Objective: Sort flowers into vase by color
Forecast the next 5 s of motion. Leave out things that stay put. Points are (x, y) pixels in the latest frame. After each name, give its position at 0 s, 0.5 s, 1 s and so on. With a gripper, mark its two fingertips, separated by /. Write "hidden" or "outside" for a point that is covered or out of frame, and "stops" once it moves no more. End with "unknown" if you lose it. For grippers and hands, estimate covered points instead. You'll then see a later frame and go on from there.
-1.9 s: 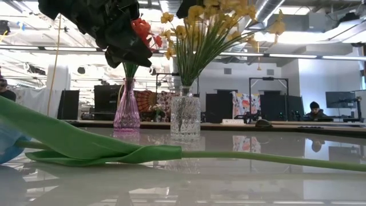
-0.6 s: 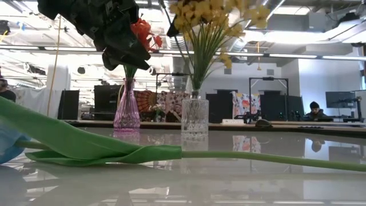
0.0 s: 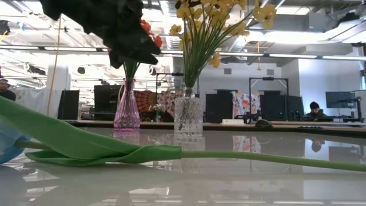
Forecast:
blue tulip: (184, 14) (190, 14) (188, 15) (181, 19) (172, 24) (173, 32) (165, 33) (157, 33) stops
robot's left gripper: (157, 63)/(159, 54) (174, 87)/(183, 82) (177, 91)/(189, 89) (182, 92)/(193, 89) (182, 94)/(192, 92) (174, 93)/(183, 91) (155, 70)/(157, 65) (113, 75)/(95, 67) (91, 80)/(60, 68) (74, 83)/(38, 68) (64, 85)/(28, 72)
robot's right gripper: (178, 9)/(178, 10) (178, 18)/(178, 18) (179, 25)/(179, 25) (174, 35)/(175, 35) (172, 45)/(172, 45) (180, 42)/(186, 46) outside outside (190, 1)/(199, 54) (189, 197)/(198, 172) (210, 78)/(210, 79)

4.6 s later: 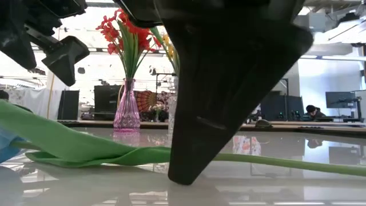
blue tulip: (114, 149) hidden hidden hidden hidden hidden (186, 10) (176, 16) (174, 19) (177, 20) (179, 22)
robot's left gripper: (71, 84)/(34, 69) (62, 86)/(26, 75) (79, 80)/(64, 68) (94, 70)/(93, 53) (95, 70)/(99, 52) (95, 70)/(101, 52) (97, 70)/(102, 52) (97, 70)/(100, 54) (91, 76)/(94, 64) (86, 80)/(88, 68) (89, 81)/(90, 71)
robot's right gripper: (180, 191)/(191, 173) outside outside outside outside outside (177, 16)/(177, 16) (176, 20)/(176, 20) (175, 31)/(176, 32) (178, 22)/(182, 26) (192, 20)/(196, 26)

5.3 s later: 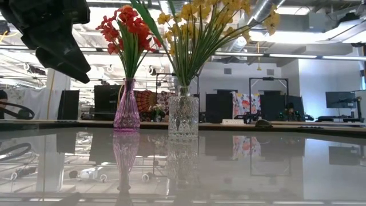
robot's left gripper: (89, 82)/(89, 72) (94, 82)/(95, 74) (94, 82)/(95, 74) (94, 82)/(95, 74) (94, 82)/(94, 75) (96, 81)/(95, 75) (94, 82)/(94, 75) (94, 82)/(94, 75) (94, 82)/(94, 75) (94, 82)/(92, 75) (100, 57)/(99, 43)
robot's right gripper: outside outside outside outside outside outside outside/(163, 10) (161, 6)/(162, 7) (168, 26)/(169, 27) (172, 12)/(175, 17) outside

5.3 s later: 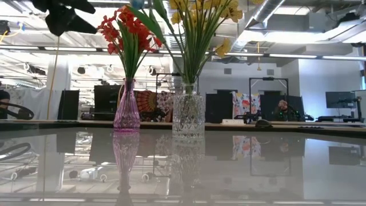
robot's left gripper: (98, 30)/(96, 12) (92, 37)/(88, 18) (98, 44)/(98, 43) (95, 60)/(95, 60) (95, 59)/(95, 59) (96, 61)/(96, 61) stops
robot's right gripper: outside (256, 16)/(253, 30) (259, 59)/(258, 60) (263, 80)/(263, 80) (266, 89)/(266, 90) (268, 85)/(268, 85) (267, 108)/(267, 108) (265, 87)/(265, 88) (265, 91)/(265, 92) (268, 101)/(268, 102) (270, 104)/(270, 104)

